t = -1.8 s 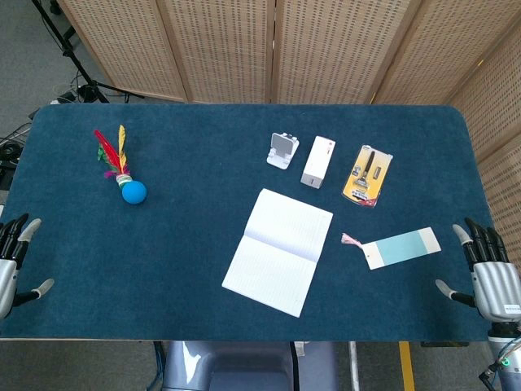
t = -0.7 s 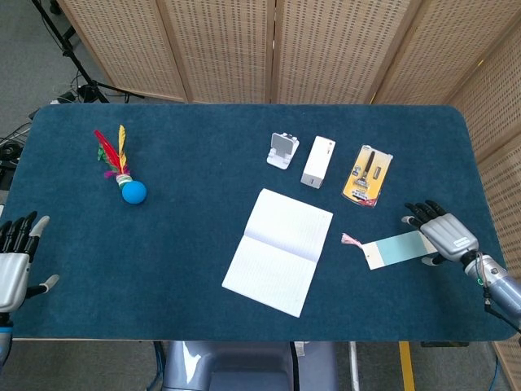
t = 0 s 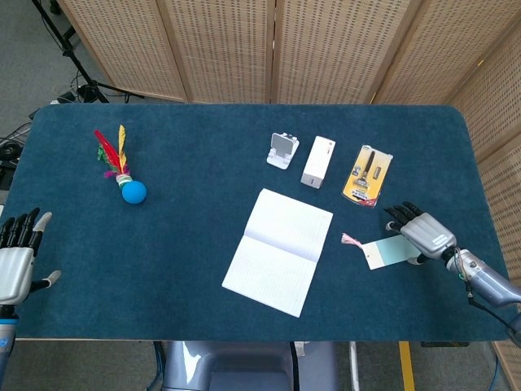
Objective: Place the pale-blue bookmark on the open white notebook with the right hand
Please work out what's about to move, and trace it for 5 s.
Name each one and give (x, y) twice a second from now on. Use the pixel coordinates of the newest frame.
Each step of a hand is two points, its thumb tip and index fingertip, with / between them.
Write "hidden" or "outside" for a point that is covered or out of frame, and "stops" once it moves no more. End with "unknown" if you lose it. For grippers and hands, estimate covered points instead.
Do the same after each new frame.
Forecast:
pale-blue bookmark with pink tassel: (400, 248) (400, 248) (400, 248) (397, 249) (386, 244) (364, 226) (330, 203) (285, 211) (252, 231) (254, 241) (262, 248)
left robot hand: (60, 272)/(50, 213) (60, 272)/(50, 213) (61, 273)/(52, 213) (61, 273)/(53, 214) (60, 274)/(50, 214) (58, 276)/(48, 215) (57, 278)/(46, 217) (54, 277)/(42, 216) (51, 273)/(38, 212) (50, 271)/(35, 210) (49, 270)/(34, 209)
right robot hand: (408, 260)/(387, 228) (408, 263)/(386, 233) (404, 264)/(383, 234) (399, 264)/(381, 236) (386, 259)/(372, 230) (361, 242)/(351, 211) (326, 219)/(320, 186) (281, 226)/(277, 194) (247, 244)/(243, 213) (247, 256)/(243, 222) (255, 259)/(256, 226)

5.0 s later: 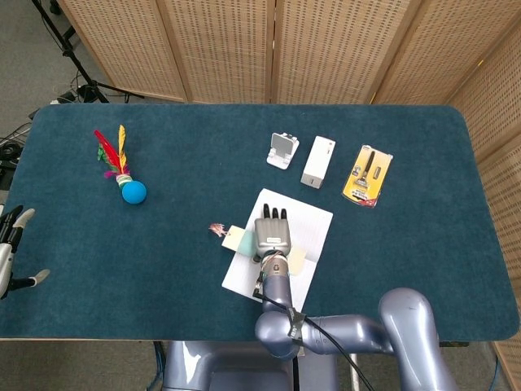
pale-blue bookmark with pink tassel: (262, 248) (257, 251) (256, 252) (256, 252) (256, 252) (256, 252) (256, 252) (259, 254) (266, 257) (272, 259) (275, 260)
left robot hand: (49, 270)/(34, 209) (47, 271)/(32, 210) (49, 272)/(34, 211) (51, 273)/(37, 212) (52, 273)/(38, 212) (53, 273)/(39, 212) (54, 274)/(41, 213) (55, 274)/(42, 213) stops
right robot hand: (255, 259)/(256, 226) (251, 260)/(253, 213) (248, 250)/(237, 206) (259, 270)/(239, 244) (276, 282)/(248, 259) (286, 284)/(254, 258) (292, 287)/(261, 263) (297, 291)/(266, 267) (304, 295)/(274, 270) (312, 297)/(281, 272) (314, 298)/(283, 272)

